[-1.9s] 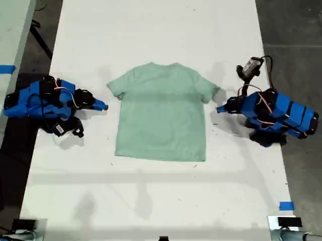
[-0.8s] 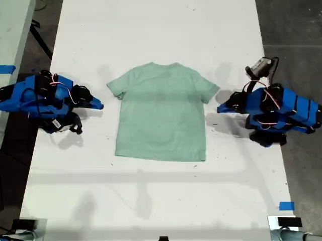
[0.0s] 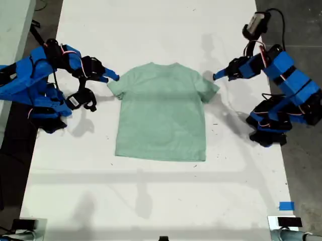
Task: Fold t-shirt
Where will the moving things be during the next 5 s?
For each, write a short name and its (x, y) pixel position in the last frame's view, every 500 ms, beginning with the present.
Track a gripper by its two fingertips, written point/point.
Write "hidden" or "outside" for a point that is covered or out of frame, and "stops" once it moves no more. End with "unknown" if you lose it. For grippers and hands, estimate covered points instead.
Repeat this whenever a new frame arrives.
robot's left gripper: (110, 81)/(117, 80) (110, 83)/(117, 82) (110, 82)/(117, 81) (110, 82)/(117, 81) (109, 82)/(117, 81) (109, 82)/(117, 81) (110, 83)/(118, 82) (114, 83)/(123, 82) (119, 80)/(129, 79) (119, 79)/(120, 79) (131, 60)/(131, 60)
robot's right gripper: (229, 78)/(218, 77) (227, 83)/(217, 82) (225, 90)/(215, 90) (225, 86)/(225, 86) (199, 73)/(198, 73) (179, 90)/(179, 90) (180, 82)/(171, 83) (201, 81)/(194, 81) (205, 84)/(199, 84) (207, 84)/(201, 84) (207, 86)/(202, 86)

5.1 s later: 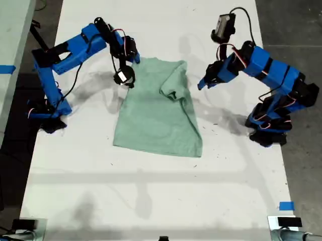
robot's left gripper: (138, 62)/(139, 61) (160, 75)/(160, 75) (157, 71)/(163, 73) (128, 100)/(133, 103) (121, 118)/(127, 121) (122, 119)/(127, 122) (122, 119)/(127, 123) (123, 119)/(128, 123) (121, 121)/(127, 125) (119, 125)/(126, 128) (120, 123)/(121, 123)
robot's right gripper: (208, 86)/(202, 86) (208, 90)/(202, 90) (209, 92)/(204, 92) (213, 117)/(202, 120) (204, 135)/(194, 138) (206, 138)/(199, 140) (202, 134)/(201, 134) (173, 131)/(172, 132) (170, 129)/(160, 131) (178, 127)/(169, 130) (178, 126)/(170, 128)

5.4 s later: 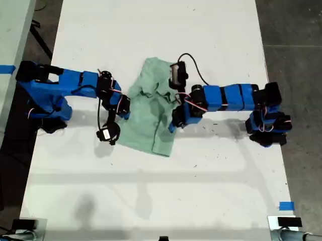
mint green t-shirt: (150, 108) (155, 107) (157, 107) (157, 107) (157, 107) (156, 107) (155, 110) (154, 114) (156, 109) (159, 103) (162, 98)
robot's left gripper: (125, 117)/(125, 117) (147, 130)/(148, 130) (132, 118)/(142, 124) (125, 141)/(135, 148) (127, 139)/(138, 145) (129, 140)/(131, 141) (128, 153)/(128, 153) (132, 144)/(132, 145) (142, 91)/(142, 92) (142, 80)/(150, 83) (129, 52)/(139, 53)
robot's right gripper: (181, 126)/(173, 128) (184, 126)/(177, 128) (191, 126)/(183, 127) (185, 139)/(173, 141) (178, 142)/(167, 145) (173, 145)/(170, 146) (179, 156)/(178, 156) (173, 146)/(172, 146) (177, 105)/(177, 105) (182, 82)/(177, 82) (208, 61)/(197, 59)

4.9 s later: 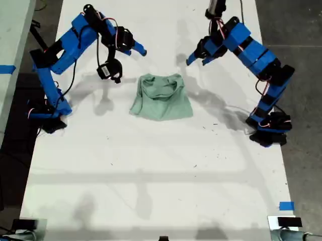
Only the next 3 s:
mint green t-shirt: (162, 98) (162, 98) (162, 98) (162, 98) (162, 98) (162, 95) (162, 90)
robot's left gripper: (133, 54)/(144, 55) (114, 83)/(114, 83) (102, 106)/(102, 106) (105, 109)/(105, 109) stops
robot's right gripper: (202, 64)/(191, 63) (215, 92)/(214, 92) (224, 118)/(224, 118) (197, 111)/(197, 111) (165, 108)/(165, 108) (165, 97)/(165, 97) (173, 58)/(173, 58)

